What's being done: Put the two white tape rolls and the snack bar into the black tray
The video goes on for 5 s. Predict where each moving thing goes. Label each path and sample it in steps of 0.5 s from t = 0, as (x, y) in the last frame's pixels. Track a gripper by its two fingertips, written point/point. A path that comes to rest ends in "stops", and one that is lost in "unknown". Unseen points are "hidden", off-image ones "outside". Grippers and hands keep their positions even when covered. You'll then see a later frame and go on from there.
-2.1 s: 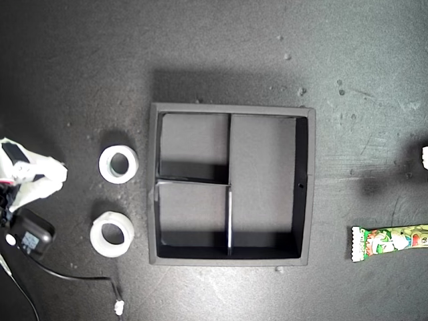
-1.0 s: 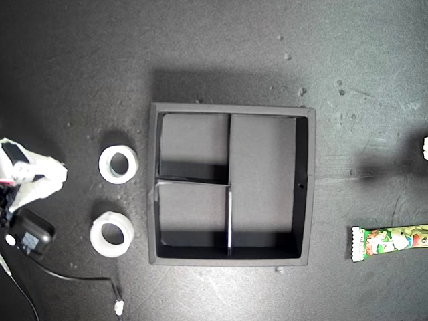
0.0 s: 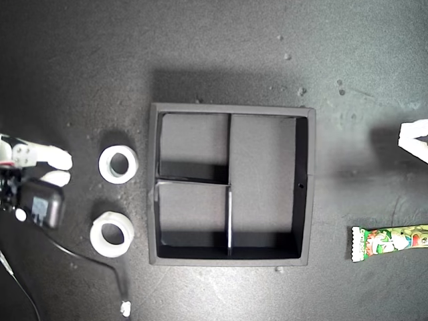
small white tape roll: (118, 165) (118, 165) (118, 165) (118, 165) (118, 165) (119, 167) (160, 197) (189, 226) (192, 223) (184, 225) (182, 225)
robot's left gripper: (66, 170)/(66, 169) (106, 205)/(111, 197) (101, 198)/(113, 186) (99, 188)/(111, 179) (103, 179)/(115, 169) (108, 174)/(110, 172) (157, 215)/(160, 214) (179, 234)/(181, 233) (175, 241)/(183, 235) (164, 247)/(178, 237) (118, 251)/(133, 240)
robot's right gripper: (399, 143)/(399, 143) (393, 162)/(393, 162) (393, 163)/(393, 163) (394, 162)/(394, 162) (394, 164)/(394, 164) (393, 153)/(393, 153) (418, 181)/(418, 181) (390, 248)/(388, 242) (408, 280)/(400, 249) (417, 268)/(412, 242) (422, 250)/(422, 248)

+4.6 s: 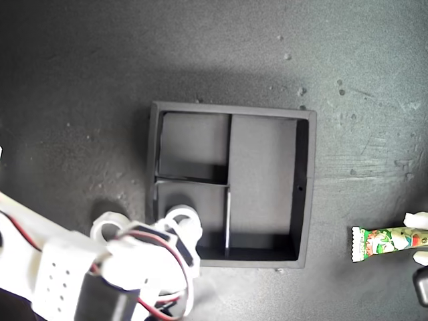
large translucent white tape roll: (112, 234) (112, 234) (112, 234) (112, 234) (112, 234) (126, 218) (140, 202) (180, 164) (193, 154) stops
green wrapped snack bar: (416, 238) (417, 233) (417, 228) (410, 234) (403, 239) (352, 214) (302, 188) (268, 173) (265, 175) stops
robot's left gripper: (162, 245)/(176, 236) (101, 252)/(116, 240) (78, 260)/(93, 248) (88, 265)/(103, 255) (89, 257)/(104, 246) (95, 231)/(99, 227) (112, 212)/(113, 211) (161, 171)/(163, 170) (159, 154)/(169, 145) (50, 152)/(50, 150) (65, 171)/(65, 170)
robot's right gripper: (416, 264)/(412, 241) (425, 253)/(425, 252) (419, 239)/(419, 237) (395, 215)/(395, 213) (401, 242)/(401, 241) (350, 205)/(349, 205) (284, 189)/(283, 189) (299, 210)/(268, 197) (342, 230)/(333, 221) outside (413, 172)/(413, 172)

